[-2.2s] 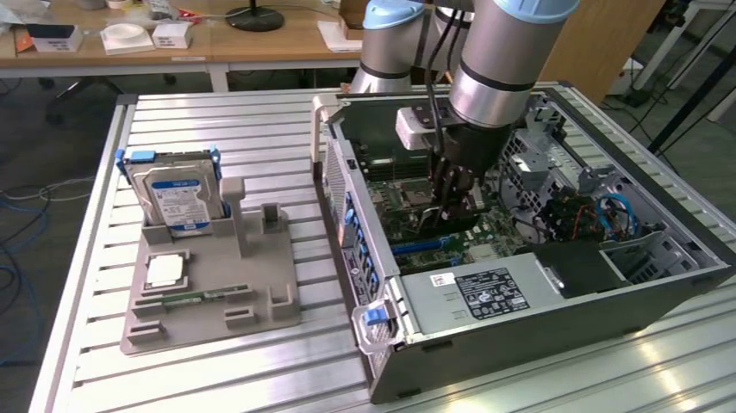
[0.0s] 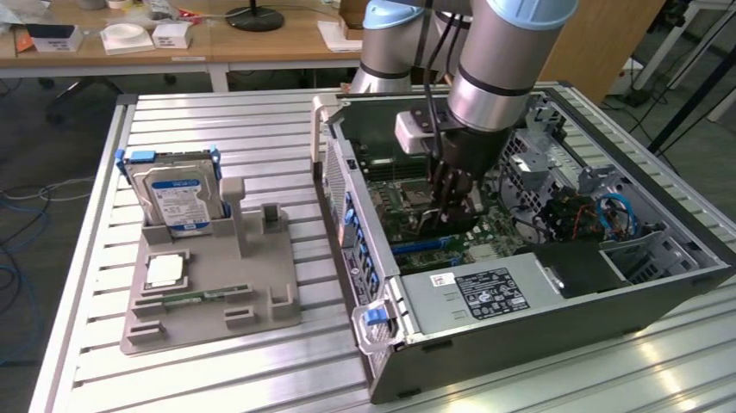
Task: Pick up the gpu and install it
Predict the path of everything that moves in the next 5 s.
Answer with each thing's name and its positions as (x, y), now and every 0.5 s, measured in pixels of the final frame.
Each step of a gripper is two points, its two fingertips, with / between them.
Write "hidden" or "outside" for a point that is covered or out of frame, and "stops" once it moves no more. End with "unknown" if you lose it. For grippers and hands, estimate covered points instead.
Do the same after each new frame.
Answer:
small black graphics card: (447, 223) (445, 224) (442, 226) (440, 227) (439, 228) (438, 230) stops
gripper: (435, 218)/(439, 227) (434, 219)/(438, 228) (430, 220)/(434, 230) (428, 222)/(433, 230) (427, 224)/(431, 233) stops

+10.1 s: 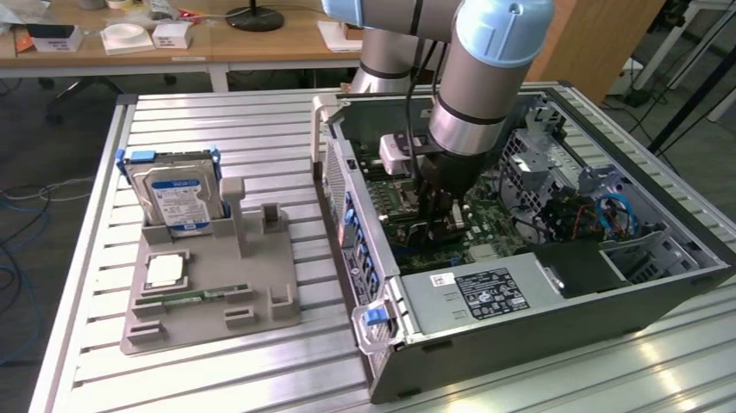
gripper: (421, 227)/(427, 243) (420, 222)/(430, 247) (421, 216)/(432, 242) (423, 210)/(434, 236) (423, 210)/(434, 235) (425, 216)/(432, 231) (428, 222)/(429, 225) (428, 223)/(428, 224) (427, 226)/(427, 227) (429, 222)/(429, 222) (430, 216)/(430, 216)

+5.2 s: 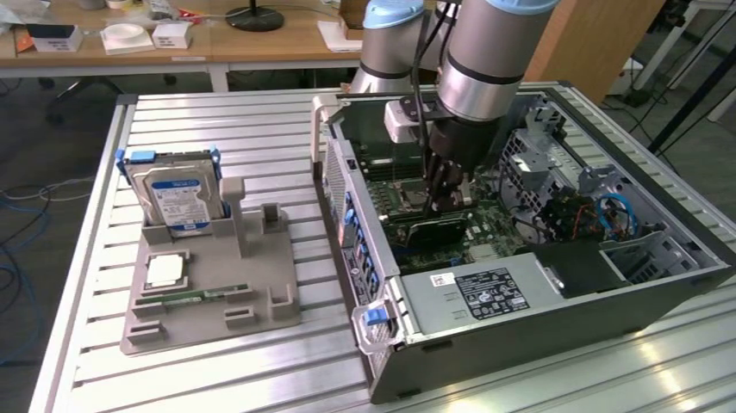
gripper: (430, 216)/(430, 216) (430, 216)/(430, 216) (430, 216)/(430, 216) (429, 216)/(429, 216) (427, 209)/(427, 209) (424, 207)/(425, 208) (424, 208)/(424, 208) (424, 207)/(424, 207) (424, 207)/(424, 207) (419, 208)/(419, 208) (416, 208)/(417, 209)

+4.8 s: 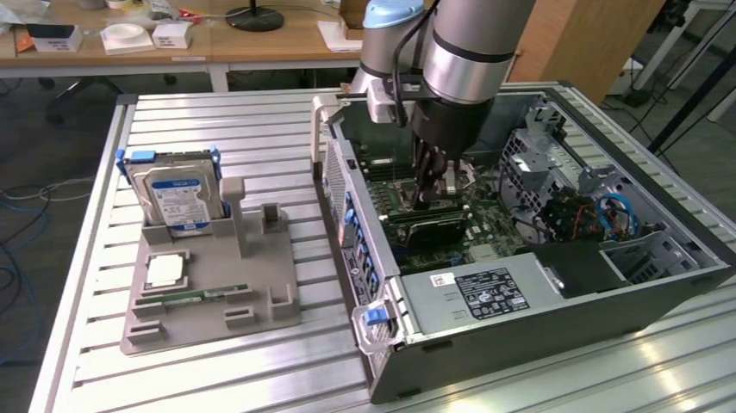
gripper: (419, 208)/(419, 208) (407, 210)/(407, 210) (391, 212)/(391, 212) (383, 213)/(383, 214) (379, 214)/(379, 214) stops

